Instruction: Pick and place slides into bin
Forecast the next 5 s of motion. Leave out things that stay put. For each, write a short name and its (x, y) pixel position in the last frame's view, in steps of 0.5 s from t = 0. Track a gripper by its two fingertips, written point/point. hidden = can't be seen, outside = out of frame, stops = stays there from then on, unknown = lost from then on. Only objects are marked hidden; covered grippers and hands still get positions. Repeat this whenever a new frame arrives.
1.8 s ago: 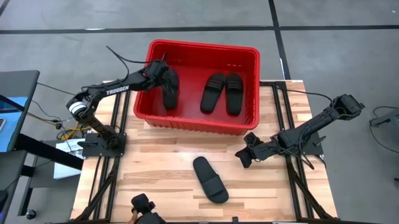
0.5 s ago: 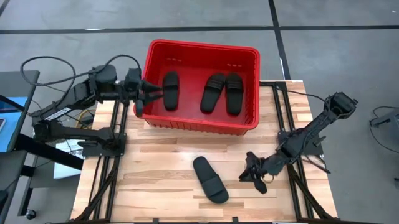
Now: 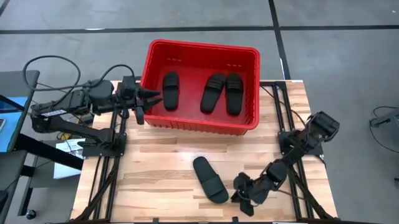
black slide sandal: (210, 180) (210, 180) (208, 178) (207, 175) (203, 174) (202, 174) (203, 175) (207, 185) stops
robot's left gripper: (159, 93)/(161, 98) (157, 98)/(158, 104) (151, 101)/(152, 107) (146, 103)/(146, 109) stops
robot's right gripper: (232, 200)/(232, 198) (219, 211)/(220, 209) (212, 198)/(212, 197) (230, 181)/(230, 180) (231, 172)/(232, 172) (216, 185)/(216, 185) (225, 174)/(225, 174) (221, 164)/(221, 164) (197, 184)/(198, 183) (213, 193)/(217, 186) (219, 185)/(222, 180)

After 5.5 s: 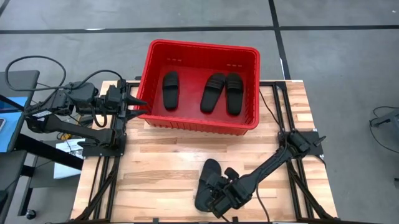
black slide sandal: (208, 185) (208, 185) (209, 184) (210, 183) (210, 183) (211, 182) (211, 180) (211, 178) (207, 179) (203, 179) (197, 161)
robot's right gripper: (213, 189)/(215, 185) (212, 186)/(215, 181) (212, 184)/(214, 180) (215, 178)/(215, 178) (218, 187)/(219, 185) (218, 188)/(223, 182) (215, 177)/(221, 172) (219, 172)/(219, 172) (219, 172)/(219, 172) (213, 168)/(213, 168) (205, 158)/(205, 158)

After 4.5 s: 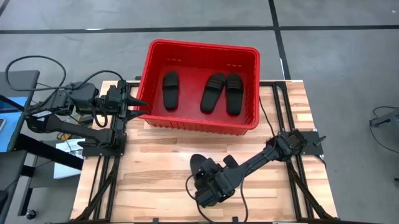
black slide sandal: (203, 179) (197, 161) (192, 142) (191, 116) (189, 90) (189, 71) (190, 79) (192, 80) (194, 82) (190, 85) (190, 85)
robot's right gripper: (213, 168)/(213, 168) (205, 158)/(205, 158) (200, 131)/(200, 131) (194, 95)/(194, 95) (196, 65)/(196, 65) (197, 64)/(197, 64) (195, 72)/(195, 72) (198, 73)/(198, 73) (196, 75)/(198, 73) (192, 71)/(197, 68) (192, 72)/(196, 69)

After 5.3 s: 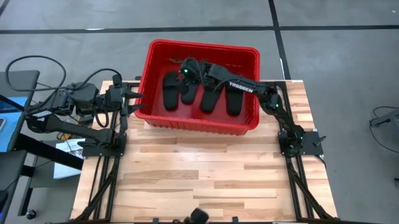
robot's left gripper: (145, 97)/(146, 104) (134, 90)/(136, 96) (129, 106)/(131, 111) (115, 94)/(116, 99) (119, 106)/(120, 110) (137, 115)/(137, 120) (142, 118)/(142, 123) (145, 121)/(144, 126) (151, 129)/(150, 134) (151, 132)/(149, 137) (151, 133)/(149, 138)
robot's right gripper: (186, 77)/(190, 74) (178, 82)/(181, 78) (184, 117)/(184, 113) (185, 123)/(184, 117) (190, 120)/(188, 114) (218, 124)/(215, 116) (212, 135)/(209, 129) (216, 155)/(213, 150) (224, 155)/(221, 151) (245, 153)/(242, 149) (250, 150)/(247, 146)

